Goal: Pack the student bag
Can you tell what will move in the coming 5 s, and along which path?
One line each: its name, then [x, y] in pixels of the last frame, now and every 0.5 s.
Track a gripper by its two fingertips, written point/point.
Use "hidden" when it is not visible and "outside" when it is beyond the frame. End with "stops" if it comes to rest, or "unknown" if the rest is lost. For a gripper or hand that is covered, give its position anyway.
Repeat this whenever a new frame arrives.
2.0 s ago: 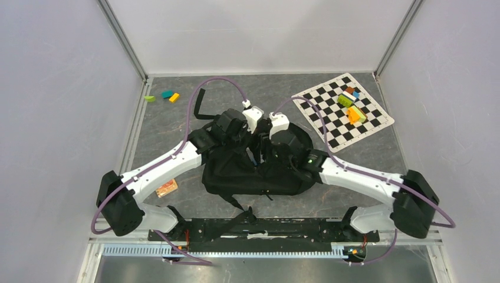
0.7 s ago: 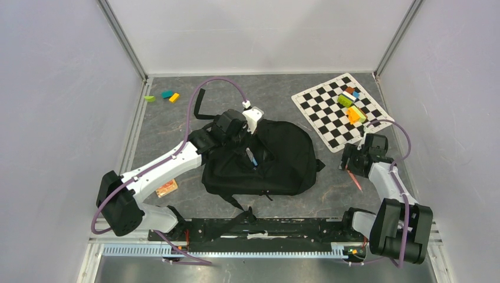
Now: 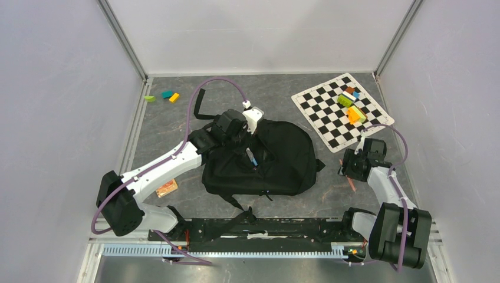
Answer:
orange pen: [348, 176] [344, 175] [339, 168] [316, 165] [280, 164] [258, 159] stops
robot's left gripper: [250, 144]/[250, 144] [250, 144]/[250, 144] [250, 144]/[250, 144] [250, 144]/[250, 144] [250, 144]/[250, 144] [250, 144]/[250, 144] [250, 144]/[250, 144] [250, 144]/[250, 144] [244, 141]/[252, 146] [221, 124]/[243, 134] [153, 150]/[175, 141]
robot's right gripper: [339, 172]/[350, 175] [341, 174]/[345, 175] [342, 174]/[342, 174] [310, 152]/[310, 152] [270, 166]/[270, 166] [256, 152]/[256, 152] [250, 142]/[250, 142] [250, 142]/[254, 141] [250, 144]/[260, 142] [266, 146]/[283, 139] [275, 153]/[292, 145]

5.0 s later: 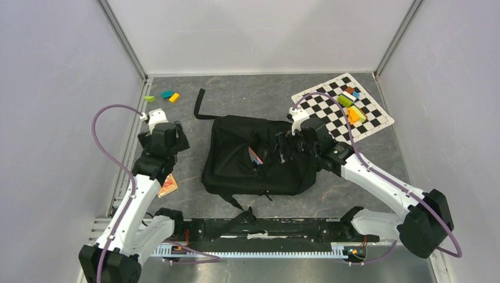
small orange spiral notebook: [164, 182] [164, 182] [165, 182] [172, 178] [184, 179] [187, 178] [192, 176] [196, 173] [188, 165] [184, 162] [183, 163]
robot's left gripper: [156, 146]/[179, 138] [135, 180]/[151, 162] [146, 182]/[160, 165] [157, 178]/[170, 161] [171, 176]/[188, 163] [163, 187]/[179, 170] [180, 187]/[198, 174] [185, 181]/[204, 171] [182, 172]/[199, 162] [169, 172]/[186, 159] [166, 163]/[187, 156]

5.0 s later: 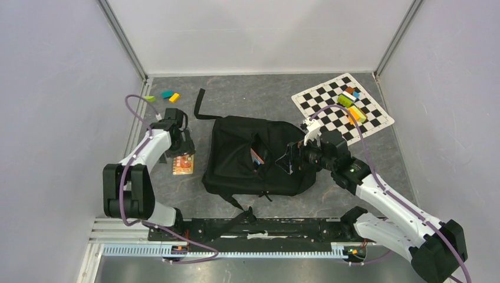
small orange spiral notebook: [183, 163] [183, 162] [182, 162] [182, 162] [182, 163] [184, 162] [189, 160] [195, 159] stops
robot's left gripper: [167, 162]/[188, 156] [172, 165]/[193, 161] [173, 166]/[193, 161] [175, 165]/[191, 161] [166, 165]/[186, 157] [173, 166]/[193, 158] [179, 163]/[195, 158] [187, 162]/[189, 162] [188, 162]/[188, 162] [186, 148]/[186, 148] [174, 168]/[192, 155]
robot's right gripper: [277, 161]/[292, 152] [277, 161]/[292, 152] [277, 161]/[292, 152] [277, 161]/[292, 152] [277, 160]/[293, 151] [277, 160]/[293, 151] [277, 160]/[293, 151] [277, 160]/[293, 151] [277, 160]/[292, 151] [270, 158]/[284, 148] [239, 149]/[252, 133]

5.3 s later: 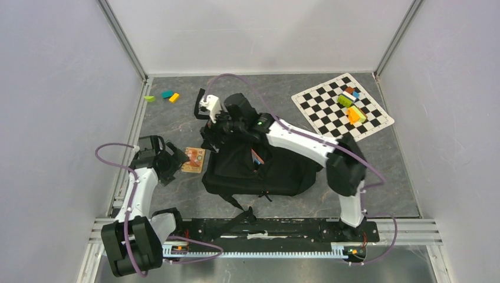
small orange spiral notebook: [194, 160] [195, 159] [198, 153] [202, 144] [202, 141] [197, 131] [216, 130] [233, 143] [246, 142] [259, 137] [287, 132]
robot's left gripper: [175, 176]/[188, 160] [183, 170]/[191, 155] [187, 159]/[191, 150] [191, 148]/[191, 148] [189, 146]/[189, 146] [183, 136]/[183, 136] [199, 131]/[199, 131] [218, 144]/[218, 144] [224, 146]/[224, 146] [210, 136]/[225, 136] [238, 147]/[257, 154]
robot's right gripper: [203, 145]/[212, 127] [194, 151]/[203, 135] [195, 152]/[203, 137] [200, 149]/[210, 136] [211, 136]/[223, 125] [210, 130]/[222, 119] [228, 116]/[239, 103] [246, 153]/[255, 141] [247, 141]/[248, 140] [254, 140]/[254, 140] [295, 126]/[295, 126]

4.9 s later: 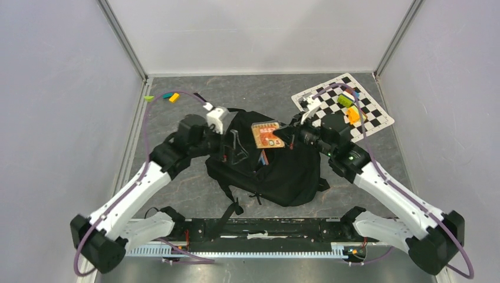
small orange spiral notebook: [268, 134] [311, 137] [307, 148] [290, 152] [283, 149] [278, 155] [275, 156] [272, 155] hidden hidden hidden
robot's left gripper: [229, 146]/[246, 153] [256, 141]/[275, 152] [258, 144]/[261, 146] [259, 144]/[259, 144] [261, 145]/[261, 145] [261, 144]/[261, 144] [262, 144]/[262, 144] [261, 144]/[261, 144] [261, 144]/[261, 144] [255, 137]/[267, 144] [242, 133]/[263, 143]
robot's right gripper: [275, 130]/[275, 130] [322, 133]/[322, 133] [318, 144]/[318, 144] [296, 155]/[296, 155] [293, 147]/[293, 147] [287, 158]/[287, 158] [285, 152]/[285, 152] [282, 153]/[282, 153] [260, 148]/[260, 148] [258, 147]/[265, 151] [273, 154]/[286, 155]

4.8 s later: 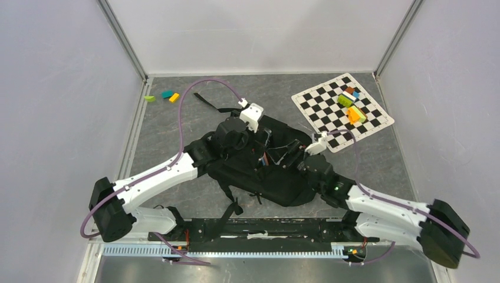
robot's left gripper: [248, 129]/[268, 141] [224, 149]/[246, 151] [214, 173]/[230, 166] [218, 181]/[231, 173] [232, 179]/[233, 178] [228, 177]/[228, 177] [223, 178]/[223, 178] [216, 175]/[231, 170] [227, 192]/[240, 186] [235, 184]/[243, 181] [236, 181]/[236, 181]
robot's right gripper: [268, 150]/[279, 155] [256, 154]/[269, 146] [234, 170]/[244, 159] [241, 172]/[248, 164] [248, 168]/[248, 168] [259, 151]/[259, 151] [264, 134]/[264, 134] [262, 136]/[262, 136] [260, 133]/[260, 133] [261, 135]/[261, 135] [265, 129]/[265, 129]

